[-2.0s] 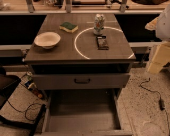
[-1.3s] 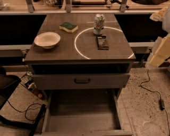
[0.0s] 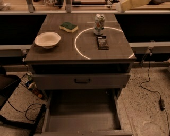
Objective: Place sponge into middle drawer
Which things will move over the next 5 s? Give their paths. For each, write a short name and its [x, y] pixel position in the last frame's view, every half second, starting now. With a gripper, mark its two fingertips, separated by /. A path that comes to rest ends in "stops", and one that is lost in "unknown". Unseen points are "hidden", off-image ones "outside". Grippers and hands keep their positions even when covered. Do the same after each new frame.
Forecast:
robot gripper: [118, 8]/[143, 0] [114, 9]/[139, 0] [100, 14]/[123, 0] [79, 22]/[100, 2] [65, 24]/[82, 7] [64, 23]/[82, 6] [64, 21]/[81, 5] [64, 21]/[80, 6] [64, 23]/[79, 8] [62, 26]/[77, 11] [62, 29]/[76, 14]

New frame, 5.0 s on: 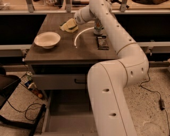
green and yellow sponge: [69, 27] [69, 27] [68, 27] [67, 27] [66, 27] [66, 27] [65, 27] [66, 25] [67, 21] [68, 14] hidden
robot gripper: [62, 29]/[76, 14] [62, 31]/[76, 17] [62, 32]/[75, 19] [63, 32]/[74, 21] [64, 32]/[73, 23] [65, 32]/[71, 24] [65, 32]/[70, 24] [66, 31]/[70, 23] [67, 27]/[71, 19] [69, 20]/[73, 11] [74, 10]/[79, 3]

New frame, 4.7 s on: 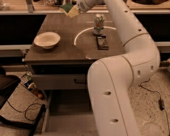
green and yellow sponge: [69, 10] hidden hidden [94, 13] [95, 25] [97, 42] [98, 51] [103, 61] [114, 78] [119, 94] [116, 101]
robot gripper: [70, 16]/[74, 7] [76, 6]/[81, 2] [84, 10]/[89, 4] [93, 20]/[98, 9] [97, 35]/[102, 22] [99, 51]/[104, 39] [100, 60]/[105, 47] [107, 69]/[111, 55] [118, 87]/[121, 72] [123, 103]/[125, 88] [120, 109]/[121, 95]

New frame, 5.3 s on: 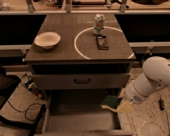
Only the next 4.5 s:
green and yellow sponge: [113, 104] [107, 107] [99, 112] [94, 115] [89, 116] [86, 116] [81, 115] [79, 113] [79, 114] [78, 116]
robot gripper: [119, 111]/[119, 97] [113, 114]/[113, 100] [105, 120]/[104, 107] [99, 122]/[98, 110] [94, 123]/[94, 111] [90, 123]/[90, 111] [85, 122]/[86, 110] [82, 120]/[84, 109] [82, 122]/[83, 110] [82, 123]/[83, 111]

